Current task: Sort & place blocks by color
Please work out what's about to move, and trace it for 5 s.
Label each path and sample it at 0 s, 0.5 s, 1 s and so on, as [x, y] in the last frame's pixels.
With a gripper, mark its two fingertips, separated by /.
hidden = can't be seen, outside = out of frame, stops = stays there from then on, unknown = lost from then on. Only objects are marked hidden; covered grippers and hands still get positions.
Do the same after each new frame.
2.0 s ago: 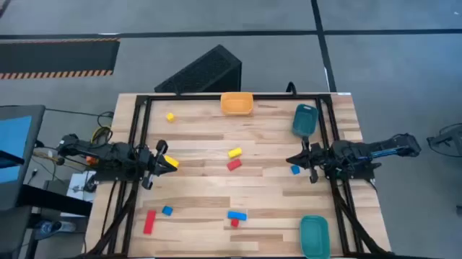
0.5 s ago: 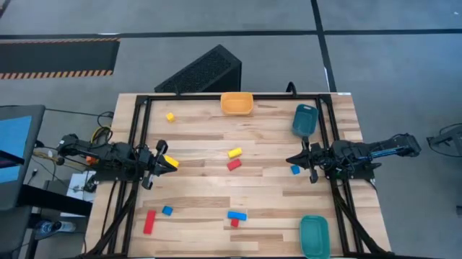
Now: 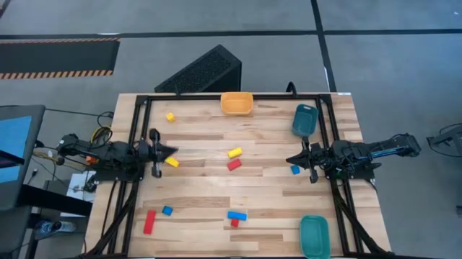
robot's left gripper: [178, 147]/[178, 147] [175, 136]/[175, 136] [171, 129]/[171, 129] [180, 128]/[180, 128] [197, 129]/[198, 133] [208, 124]/[209, 129] [211, 130]/[213, 135] [210, 125]/[212, 129] [209, 123]/[211, 127] [209, 122]/[211, 125] [207, 120]/[210, 123]
robot's right gripper: [286, 161]/[286, 160] [286, 160]/[286, 160] [300, 122]/[300, 121] [293, 124]/[293, 124] [284, 120]/[285, 120] [290, 145]/[297, 143] [291, 171]/[304, 167] [291, 171]/[301, 167] [285, 165]/[289, 163] [280, 131]/[283, 128] [300, 116]/[305, 114]

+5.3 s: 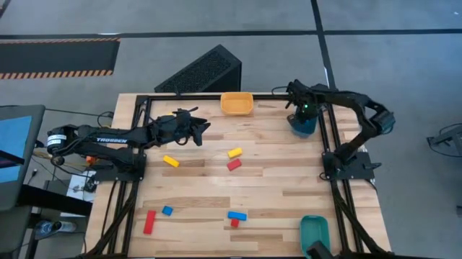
robot's left gripper: [207, 120]/[210, 123] [209, 123]/[211, 126] [209, 128]/[211, 131] [208, 138]/[209, 142] [209, 139]/[209, 144] [207, 148]/[207, 153] [205, 145]/[206, 151] [205, 142]/[206, 147] [205, 129]/[207, 134] [206, 122]/[209, 126] [205, 117]/[209, 124]
robot's right gripper: [301, 122]/[306, 120] [299, 118]/[308, 113] [290, 119]/[299, 115] [259, 162]/[265, 156] [248, 217]/[250, 206] [240, 225]/[242, 212] [244, 217]/[245, 209] [257, 197]/[257, 193] [276, 155]/[277, 151] [272, 127]/[274, 125] [285, 118]/[288, 116]

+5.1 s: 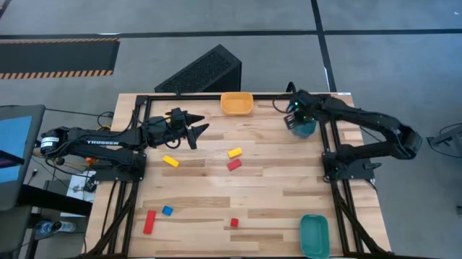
robot's left gripper: [205, 117]/[209, 124] [205, 121]/[209, 128] [208, 142]/[210, 149] [206, 130]/[210, 138] [201, 146]/[204, 154] [186, 184]/[187, 194] [180, 202]/[180, 212] [172, 210]/[171, 221] [170, 213]/[169, 223] [173, 206]/[173, 217] [175, 202]/[176, 212]
robot's right gripper: [296, 118]/[300, 116] [300, 126]/[304, 124] [293, 119]/[302, 115] [273, 101]/[279, 95] [253, 130]/[257, 120] [229, 182]/[231, 170] [205, 212]/[206, 198] [185, 221]/[187, 207] [180, 222]/[180, 208] [180, 220]/[180, 207] [181, 220]/[179, 204]

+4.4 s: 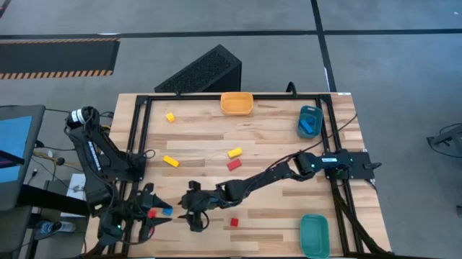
small blue cube: [167, 211] [167, 211] [167, 211] [167, 211] [167, 211] [167, 211] [167, 211] hidden hidden [181, 194] [188, 181]
robot's left gripper: [172, 208]/[172, 218] [175, 201]/[176, 212] [173, 202]/[174, 212] [166, 202]/[167, 212] [166, 200]/[168, 209] [172, 195]/[175, 208] [170, 204]/[170, 217] [169, 208]/[169, 213] [179, 197]/[180, 203] [185, 192]/[185, 199] [192, 175]/[194, 181]
robot's right gripper: [178, 219]/[178, 206] [182, 220]/[180, 205] [176, 220]/[173, 202] [178, 218]/[176, 201] [181, 203]/[183, 189] [202, 186]/[205, 175] [213, 189]/[216, 179] [212, 189]/[216, 180] [206, 189]/[212, 184] [198, 191]/[204, 187] [195, 179]/[202, 177]

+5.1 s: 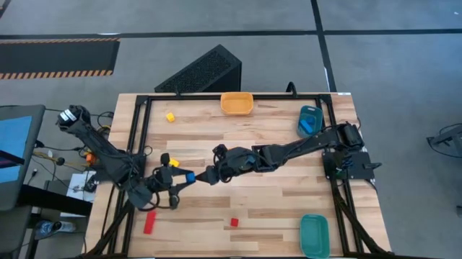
small blue cube: [190, 178] [195, 170] hidden hidden hidden hidden hidden hidden hidden [300, 132] [299, 132]
robot's left gripper: [194, 173]/[195, 179] [199, 165]/[201, 171] [205, 161]/[207, 167] [208, 160]/[208, 167] [209, 158]/[210, 165] [208, 157]/[210, 168] [204, 151]/[210, 164] [204, 140]/[211, 150] [214, 126]/[222, 134] [227, 132]/[234, 137] [233, 124]/[241, 131]
robot's right gripper: [195, 179]/[202, 176] [194, 173]/[202, 170] [194, 169]/[201, 166] [195, 167]/[202, 164] [196, 167]/[201, 166] [199, 167]/[200, 167] [233, 152]/[235, 150] [290, 127]/[293, 126] [302, 126]/[306, 125] [295, 127]/[304, 124] [292, 124]/[300, 120]

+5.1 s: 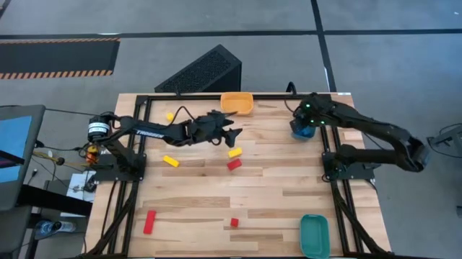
yellow rectangular block: [235, 153] hidden [235, 153] [235, 153] [235, 153] [235, 153] hidden hidden [241, 154] [251, 156] [251, 156]
robot's left gripper: [234, 122]/[242, 128] [242, 121]/[250, 131] [232, 137]/[239, 148] [232, 154]/[234, 167] [237, 152]/[236, 164] [224, 133]/[223, 147] [208, 127]/[209, 139] [202, 134]/[204, 142] [204, 141]/[208, 147] [204, 148]/[208, 153] [204, 142]/[208, 149]
robot's right gripper: [294, 122]/[302, 118] [282, 115]/[286, 111] [270, 120]/[272, 117] [268, 145]/[270, 144] [266, 154]/[266, 154] [253, 165]/[254, 165] [223, 160]/[223, 160] [218, 153]/[219, 151] [231, 161]/[231, 151] [235, 157]/[235, 149] [240, 151]/[243, 143]

